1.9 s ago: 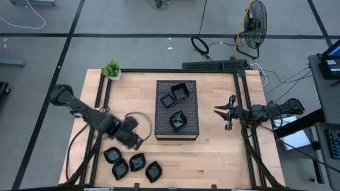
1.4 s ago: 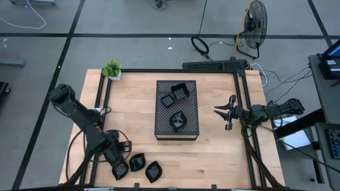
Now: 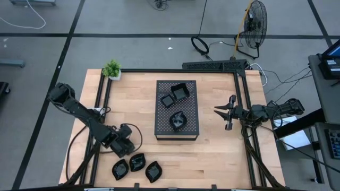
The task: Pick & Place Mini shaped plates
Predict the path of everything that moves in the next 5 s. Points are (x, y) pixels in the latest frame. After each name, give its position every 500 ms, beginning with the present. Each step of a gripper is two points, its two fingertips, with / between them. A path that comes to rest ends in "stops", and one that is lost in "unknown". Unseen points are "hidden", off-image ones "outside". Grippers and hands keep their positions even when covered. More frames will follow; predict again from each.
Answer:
black leaf-shaped mini plate: (126, 146) (125, 145) (124, 140) (125, 138) (124, 137) (123, 137) (123, 137) (124, 136) (129, 133) (136, 125) (151, 118)
robot's left gripper: (127, 139)/(129, 141) (125, 137)/(127, 140) (125, 138)/(126, 141) (132, 133)/(134, 135) (132, 132)/(135, 133) (114, 142)/(118, 141) (114, 139)/(118, 138) (117, 139)/(120, 138) (123, 134)/(124, 134) (128, 125)/(128, 125) (141, 112)/(141, 112)

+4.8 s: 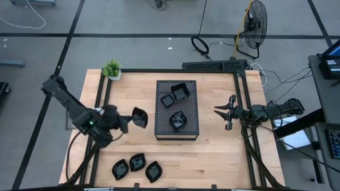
black leaf-shaped mini plate: (140, 117) (169, 118) (177, 118) stops
black leaf-shaped mini plate: (137, 162) (137, 162) (137, 162) (137, 162) (137, 162) (137, 162) (137, 162) (137, 162) (137, 162) (138, 162) (152, 149)
robot's left gripper: (134, 117)/(134, 117) (163, 112)/(163, 112) (172, 113)/(172, 113) (171, 110)/(171, 110) (170, 110)/(171, 111) (149, 125)/(151, 128) (136, 145)/(139, 147) (135, 150)/(138, 153) (133, 154)/(138, 158) (136, 156)/(137, 157) (143, 153)/(143, 153)

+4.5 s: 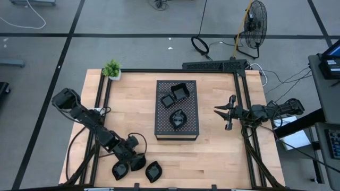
black leaf-shaped mini plate: (138, 162) (152, 149) (166, 136) (175, 127) (176, 123) (177, 120) stops
black leaf-shaped mini plate: (120, 169) (120, 169) (120, 169) (120, 169) (120, 169) (120, 169) (120, 169) (120, 169) (120, 169) (128, 162) (146, 143)
robot's left gripper: (136, 156)/(137, 157) (143, 153)/(143, 153) (159, 129)/(159, 129) (170, 114)/(171, 114) (171, 108)/(171, 108) (171, 107)/(172, 108) (149, 122)/(150, 123) (118, 158)/(125, 159) (112, 160)/(118, 163) (118, 163)/(120, 164) (133, 147)/(133, 147)

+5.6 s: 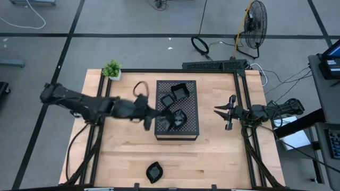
black leaf-shaped mini plate: (167, 120) (173, 118) (178, 117) stops
black leaf-shaped mini plate: (154, 172) (154, 172) (154, 172) (154, 172) (154, 172) (152, 169) (150, 164) (149, 160) (151, 149) (154, 137) (157, 125)
robot's left gripper: (162, 113)/(162, 113) (172, 113)/(172, 113) (174, 109)/(174, 110) (163, 137)/(164, 142) (156, 161)/(158, 166) (154, 162)/(156, 167) (147, 159)/(151, 163) (139, 150)/(144, 153) (139, 156)/(145, 157) (142, 155)/(142, 155) (153, 121)/(153, 121)

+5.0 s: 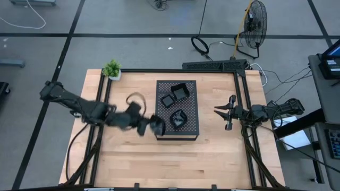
black leaf-shaped mini plate: (157, 125) (167, 122) (176, 119) stops
robot's left gripper: (153, 121)/(153, 121) (172, 113)/(172, 113) (174, 112)/(174, 114) (172, 102)/(173, 106) (133, 84)/(135, 91) (130, 95)/(131, 100) (133, 98)/(135, 104) stops

